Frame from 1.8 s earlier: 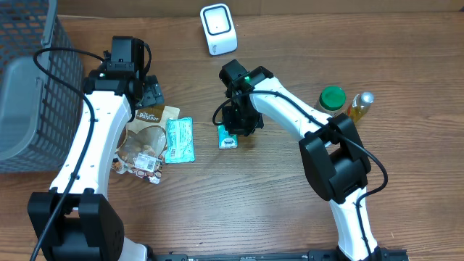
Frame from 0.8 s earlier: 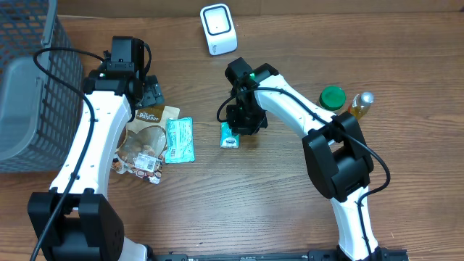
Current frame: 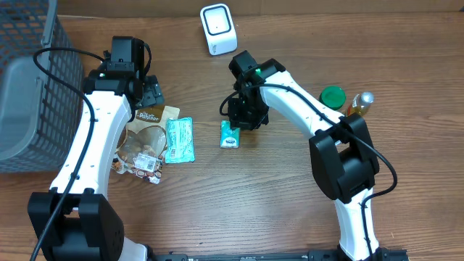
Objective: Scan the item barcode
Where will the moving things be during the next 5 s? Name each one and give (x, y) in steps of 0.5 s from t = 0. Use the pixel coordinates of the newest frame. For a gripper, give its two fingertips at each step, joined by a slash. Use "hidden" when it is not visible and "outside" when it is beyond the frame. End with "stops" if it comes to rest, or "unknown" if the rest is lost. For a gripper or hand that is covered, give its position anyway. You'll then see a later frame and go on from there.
small teal tissue pack: (230, 135) (230, 135) (229, 134) (229, 134) (230, 135) (236, 139) (245, 128) (253, 115) (258, 116) (259, 121) (261, 121)
robot's right gripper: (234, 128)/(241, 129) (238, 131)/(244, 132) (235, 133)/(242, 133) (235, 135)/(239, 135) (236, 136)/(237, 136) (243, 140)/(243, 140) (260, 123)/(260, 123) (262, 113)/(262, 113) (268, 115)/(268, 115) (269, 120)/(269, 120) (271, 122)/(271, 122)

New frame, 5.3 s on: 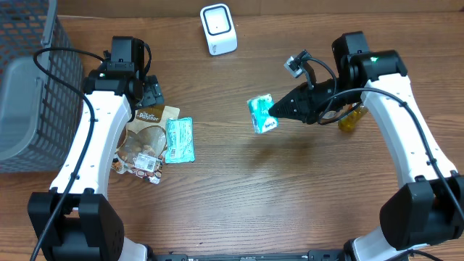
small teal tissue pack: (262, 114) (265, 117) (267, 59) (264, 10) hidden hidden hidden hidden hidden hidden hidden
robot's right gripper: (272, 112)/(272, 112) (272, 116)/(272, 116) (272, 71)/(272, 71) (273, 12)/(273, 12) (248, 8)/(248, 8) (226, 13)/(226, 13) (223, 13)/(223, 13) (233, 13)/(233, 13) (231, 15)/(231, 15) (233, 16)/(233, 16) (244, 17)/(244, 17)

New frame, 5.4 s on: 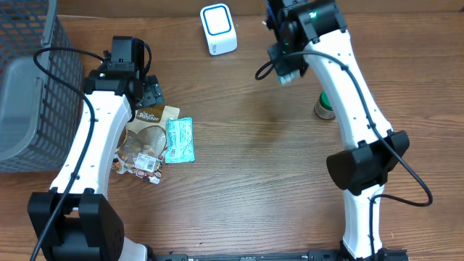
small teal tissue pack: (288, 72) (291, 97) (294, 120) (296, 133) (297, 134) (297, 138) (297, 141) (298, 141) (302, 145) (313, 152) (314, 152)
robot's right gripper: (290, 65)/(290, 65) (298, 82)/(298, 82) (300, 120)/(300, 120) (299, 129)/(300, 129) (279, 117)/(304, 115) (276, 121)/(294, 120) (278, 128)/(299, 126) (259, 120)/(281, 121) (277, 138)/(295, 138) (287, 144)/(304, 144) (291, 154)/(298, 153)

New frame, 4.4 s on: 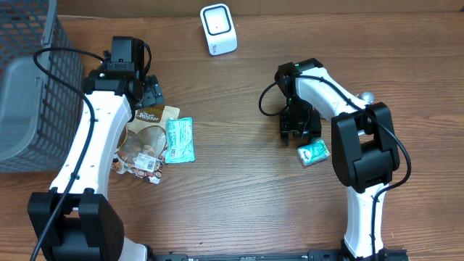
flat light-teal wipes packet: (180, 140) (180, 140) (180, 140) (180, 140) (180, 140) (180, 140) (180, 140) (184, 139) (203, 137) (222, 136) (224, 136)
robot's left gripper: (112, 105)/(149, 95) (112, 105)/(149, 94) (112, 105)/(149, 95) (112, 105)/(149, 94) (112, 105)/(149, 95) (113, 102)/(149, 92) (159, 115)/(159, 114) (168, 135)/(168, 135) (198, 129)/(199, 129) (215, 131)/(215, 131) (217, 135)/(218, 134)
robot's right gripper: (289, 144)/(308, 143) (288, 151)/(296, 151) (301, 155)/(309, 154) (259, 149)/(268, 149) (206, 135)/(223, 132) (209, 132)/(229, 129) (210, 133)/(230, 129) (208, 134)/(230, 130) (213, 134)/(236, 131) (247, 112)/(264, 116) (240, 115)/(255, 118)

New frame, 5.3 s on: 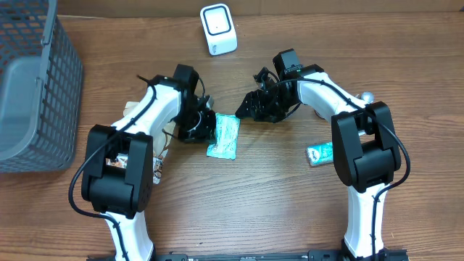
robot's left gripper: (214, 142)/(215, 142) (207, 143)/(208, 143) (224, 138)/(224, 138) (224, 141)/(226, 141) (219, 142)/(221, 140) (212, 135)/(214, 135) (209, 139)/(212, 138) (213, 143)/(216, 142) (213, 136)/(217, 135) (217, 133)/(221, 132) (216, 139)/(220, 138)

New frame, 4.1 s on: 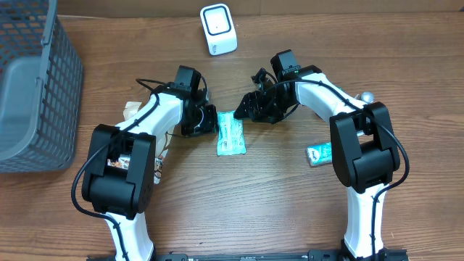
robot's left gripper: (213, 130)/(218, 129) (216, 135)/(221, 133) (219, 140)/(224, 139) (221, 148)/(226, 146) (224, 147)/(228, 146) (224, 147)/(228, 146) (224, 147)/(227, 146) (210, 146)/(214, 145) (155, 94)/(172, 90) (118, 93)/(155, 83) (118, 93)/(155, 83)
robot's right gripper: (237, 117)/(252, 120) (239, 118)/(254, 121) (240, 113)/(258, 117) (237, 115)/(255, 118) (234, 116)/(248, 119) (230, 121)/(239, 123) stops

